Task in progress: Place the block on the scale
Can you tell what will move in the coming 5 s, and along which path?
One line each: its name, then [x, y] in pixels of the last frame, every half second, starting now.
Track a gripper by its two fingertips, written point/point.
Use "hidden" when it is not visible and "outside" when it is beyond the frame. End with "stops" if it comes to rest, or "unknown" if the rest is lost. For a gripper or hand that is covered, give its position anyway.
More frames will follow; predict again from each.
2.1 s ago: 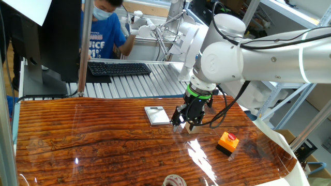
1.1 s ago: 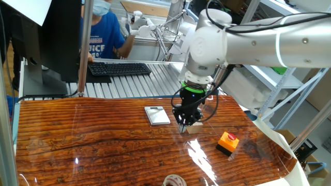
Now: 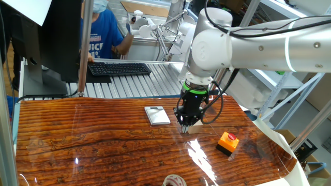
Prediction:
gripper: [183, 132]/[183, 132] [186, 130]/[186, 130] [187, 123]/[187, 123] [189, 118]/[189, 118] [192, 110]/[192, 110] [195, 107]/[195, 107] [199, 108]/[199, 108] stops

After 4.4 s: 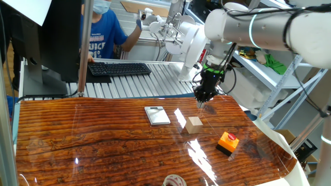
gripper: [198, 108]/[198, 108] [198, 107]/[198, 107] [199, 108]/[199, 108] [199, 108]/[199, 108] [198, 107]/[198, 107] [198, 108]/[198, 108] [199, 109]/[199, 109] [198, 106]/[198, 106] [196, 109]/[196, 109] [194, 111]/[194, 111] [194, 113]/[194, 113]

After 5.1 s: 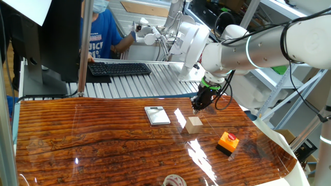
gripper: [194, 113]/[194, 113] [194, 116]/[194, 116] [194, 117]/[194, 117] [194, 117]/[194, 117] [193, 117]/[195, 117] [194, 117]/[195, 117] [193, 117]/[196, 117] [191, 117]/[198, 117] [189, 118]/[199, 118] stops

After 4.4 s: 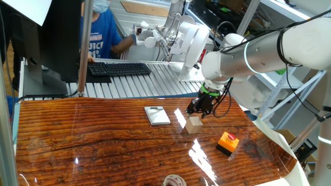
wooden block: [194, 125] [194, 125] [194, 125] [194, 125] [194, 125] [194, 125] [194, 123] [194, 122] [194, 119] [190, 114] [181, 108]
gripper: [188, 118]/[200, 118] [187, 119]/[201, 120] [187, 121]/[200, 121] [188, 122]/[199, 122] [189, 123]/[198, 122] [189, 122]/[198, 122] [189, 121]/[198, 120] [189, 119]/[199, 119] [189, 116]/[198, 116] [183, 111]/[193, 111] [176, 105]/[186, 105]

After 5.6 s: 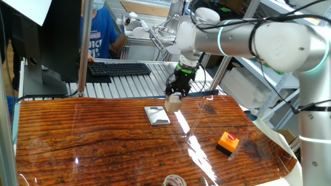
wooden block: [173, 103] [167, 103] [164, 104] [164, 107] stops
gripper: [167, 101]/[178, 102] [162, 100]/[172, 101] [158, 101]/[169, 102] [158, 103]/[168, 104] [159, 106]/[169, 107] [158, 105]/[169, 105] stops

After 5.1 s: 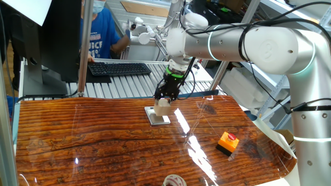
gripper: [156, 105]/[166, 106] [154, 105]/[164, 106] [153, 105]/[164, 106] [153, 106]/[164, 107] [153, 107]/[163, 108] [153, 107]/[164, 108] [153, 107]/[164, 108] [153, 107]/[164, 108] [151, 105]/[167, 107] [155, 98]/[172, 100] [166, 99]/[176, 99]

